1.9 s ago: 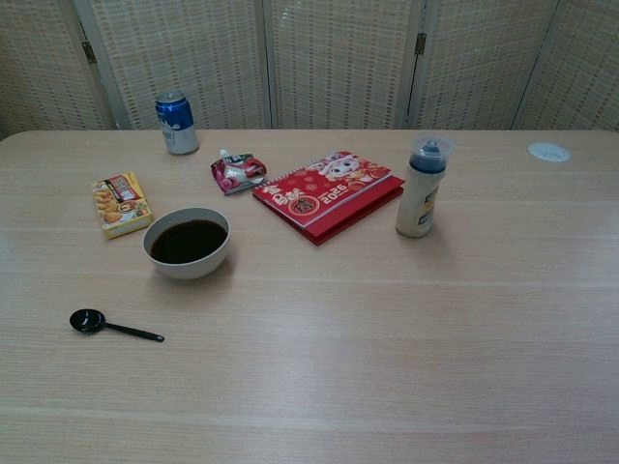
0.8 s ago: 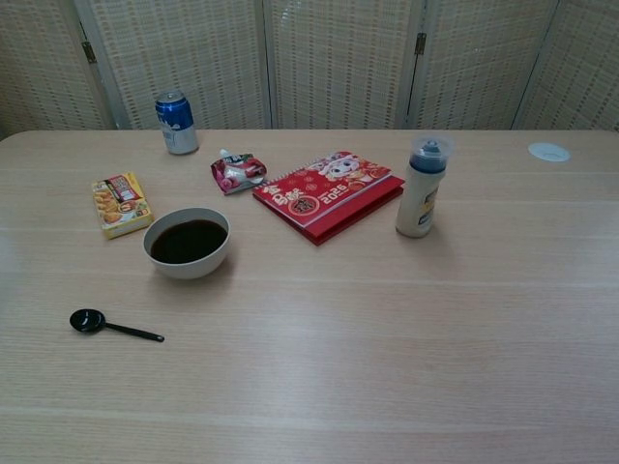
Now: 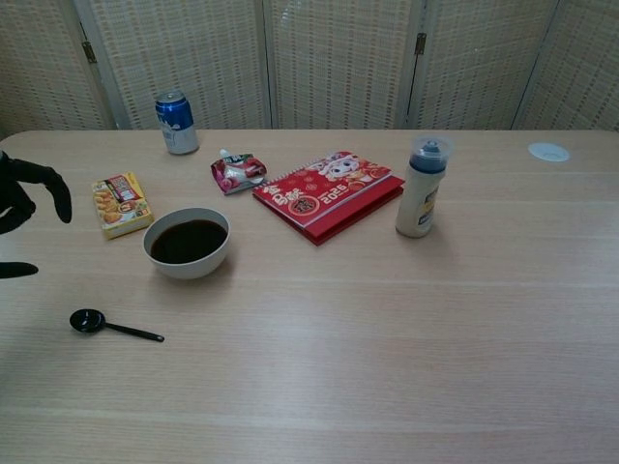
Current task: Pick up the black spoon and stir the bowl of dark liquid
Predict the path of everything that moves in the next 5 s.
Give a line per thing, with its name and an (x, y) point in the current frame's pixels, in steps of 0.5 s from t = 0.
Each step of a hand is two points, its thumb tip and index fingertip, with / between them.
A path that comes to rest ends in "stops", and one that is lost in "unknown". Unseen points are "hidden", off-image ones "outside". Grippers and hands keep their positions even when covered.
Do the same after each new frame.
black spoon: (112, 326) (112, 326) (112, 326) (112, 326) (112, 326) (113, 325) (113, 325) (112, 325) (112, 324) (109, 315) (108, 283)
five-fingered robot hand: (37, 270)/(67, 221) (97, 315)/(116, 279) (116, 334)/(130, 312) (125, 336)/(135, 320) (128, 339)/(138, 324) (132, 337)/(142, 325) (133, 336)/(142, 326) (133, 336)/(138, 329) (132, 335)/(135, 330) (128, 326)/(131, 321) (129, 288)/(132, 282)

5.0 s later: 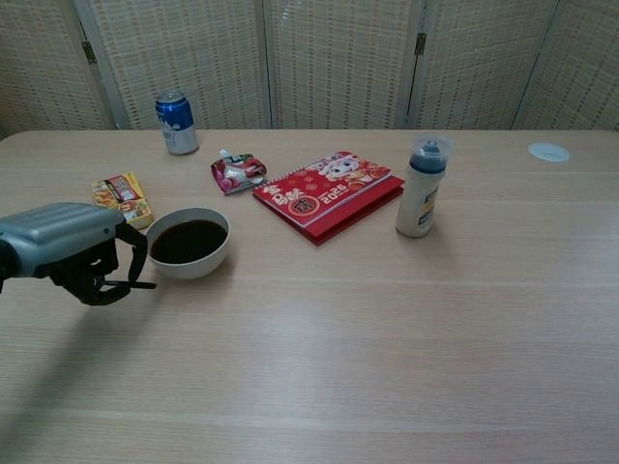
black spoon: (108, 283) (138, 186) (203, 197) (207, 220) (200, 228) (208, 228) (193, 232) (202, 232) (193, 225) stops
five-fingered robot hand: (129, 288)/(132, 282) (151, 176)/(151, 169) (214, 188)/(213, 182) (222, 209)/(220, 204) (214, 220)/(213, 215) (225, 222)/(223, 217) (208, 224)/(207, 220) (217, 227)/(216, 222) (207, 218)/(206, 214) (214, 222)/(213, 218) (210, 222)/(209, 218)

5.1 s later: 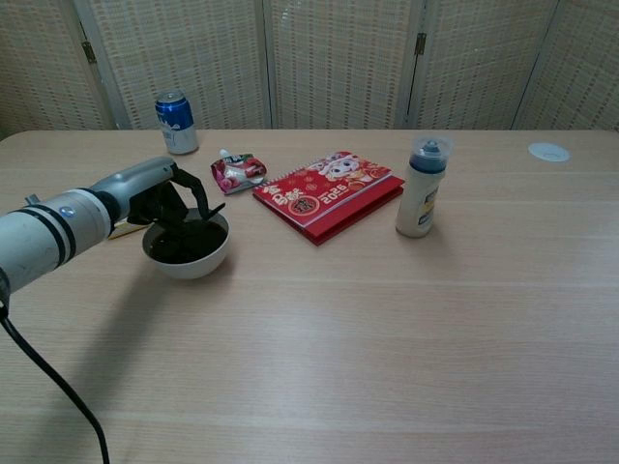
black spoon: (192, 228) (208, 237) (192, 234) (206, 239) (191, 230) (201, 229) (195, 232) (193, 229) (191, 229) (189, 232) (196, 242)
five-fingered robot hand: (206, 221)/(205, 218) (225, 231)/(223, 227) (208, 226)/(206, 222) (224, 233)/(222, 229) (205, 223)/(203, 219) (216, 224)/(214, 219) (210, 226)/(208, 222) (207, 222)/(205, 218) (206, 223)/(204, 219) (198, 220)/(198, 203) (153, 206)/(157, 140)

